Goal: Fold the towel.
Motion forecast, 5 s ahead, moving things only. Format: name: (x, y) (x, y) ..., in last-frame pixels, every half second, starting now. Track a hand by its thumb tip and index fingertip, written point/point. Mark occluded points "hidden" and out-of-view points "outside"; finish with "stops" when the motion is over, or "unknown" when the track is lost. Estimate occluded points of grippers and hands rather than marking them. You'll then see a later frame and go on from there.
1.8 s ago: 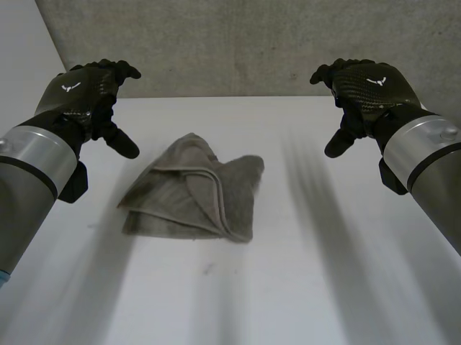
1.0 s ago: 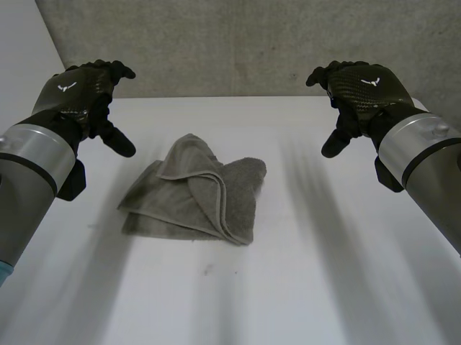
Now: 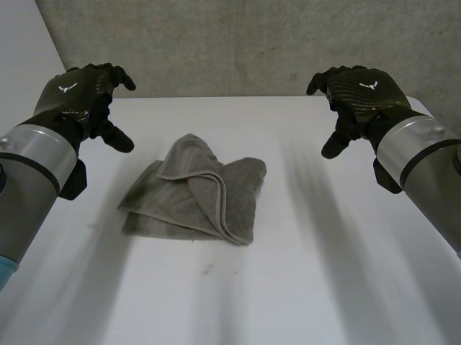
gray towel: (197, 195) (197, 195) (197, 195) (190, 197) (226, 199) (260, 204) (270, 209) (267, 206) (264, 203) (249, 142) (236, 121)
left hand: (130, 148)/(133, 88) (169, 174)/(193, 115) (206, 176)/(226, 146) (208, 150)/(227, 124) (201, 182)/(219, 153) (189, 216)/(211, 178) (179, 216)/(208, 170) (183, 192)/(206, 158) (187, 167)/(205, 146) (157, 97)/(174, 79) (141, 78)/(157, 58)
right hand: (326, 155)/(309, 93) (314, 192)/(298, 127) (303, 245)/(283, 183) (250, 216)/(247, 179) (257, 202)/(248, 178) (289, 213)/(268, 188) (314, 236)/(290, 197) (311, 236)/(291, 194) (309, 236)/(292, 191) (311, 144)/(293, 106) (318, 99)/(293, 71)

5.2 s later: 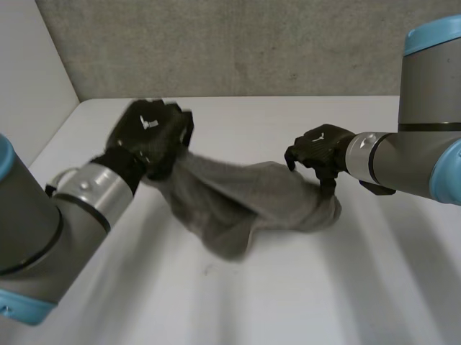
gray towel: (239, 199) (236, 205) (242, 186) (249, 182) (252, 123) (258, 150) (259, 152) (228, 120) (191, 123) (203, 113) (225, 126)
left hand: (169, 170)/(185, 146) (182, 159)/(200, 136) (178, 152)/(195, 130) (183, 143)/(199, 127) (178, 105)/(195, 85) (189, 132)/(207, 107) (208, 122)/(231, 86) (177, 61)/(205, 14) (148, 25)/(169, 1) (110, 48)/(130, 17) (133, 93)/(150, 69)
right hand: (327, 194)/(292, 169) (277, 211)/(264, 177) (291, 164)/(277, 138) (297, 168)/(278, 148) (300, 143)/(280, 125) (333, 198)/(313, 164) (331, 216)/(314, 168) (300, 178)/(293, 130) (253, 176)/(251, 143) (326, 110)/(308, 86) (326, 131)/(305, 109)

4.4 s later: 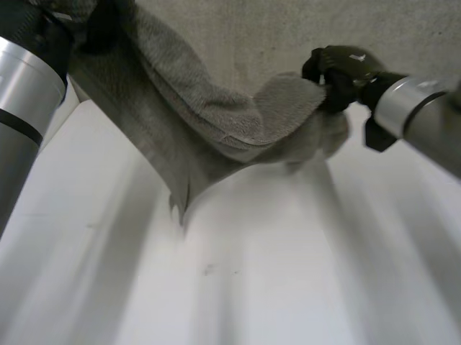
gray towel: (199, 110) (221, 123) (243, 137) (250, 174) (248, 191) (249, 188) (246, 190) (236, 201) (244, 206) (252, 211) (265, 18)
left hand: (105, 40)/(126, 7) (129, 84)/(146, 58) (152, 128)/(166, 110) (152, 190)/(168, 168) (140, 219)/(157, 193) (138, 224)/(156, 197) (125, 216)/(144, 175) (128, 252)/(150, 213) (120, 193)/(138, 166) (111, 134)/(125, 119) outside
right hand: (326, 106)/(309, 81) (326, 127)/(306, 104) (326, 148)/(302, 127) (336, 205)/(314, 184) (360, 244)/(339, 210) (377, 222)/(362, 199) (383, 209)/(370, 185) (377, 220)/(363, 196) (392, 181)/(374, 160) (406, 142)/(385, 124) outside

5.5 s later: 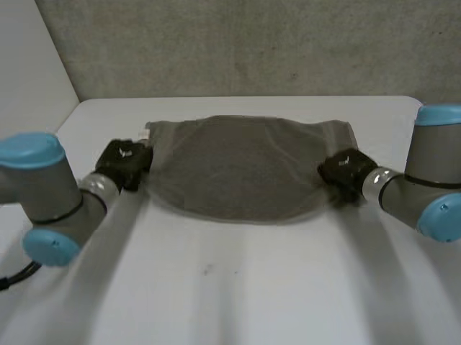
gray towel: (251, 165) (257, 212) (258, 206) (259, 200) (260, 193) (260, 193) (289, 200) (249, 198) (243, 201) (246, 202) (252, 206)
left hand: (136, 186)/(148, 166) (102, 261)/(122, 242) (111, 229)/(133, 201) (121, 197)/(143, 161) (131, 165)/(154, 120) (149, 181)/(167, 119) (150, 180)/(168, 112) (154, 183)/(171, 115) (187, 183)/(209, 120) (216, 202)/(238, 148) (183, 201)/(200, 142)
right hand: (339, 196)/(323, 177) (404, 246)/(373, 227) (401, 213)/(373, 183) (398, 181)/(373, 139) (395, 148)/(372, 96) (400, 210)/(385, 184) (427, 180)/(414, 159) (241, 195)/(214, 163) (285, 211)/(255, 160) (322, 229)/(302, 194) (310, 220)/(290, 194)

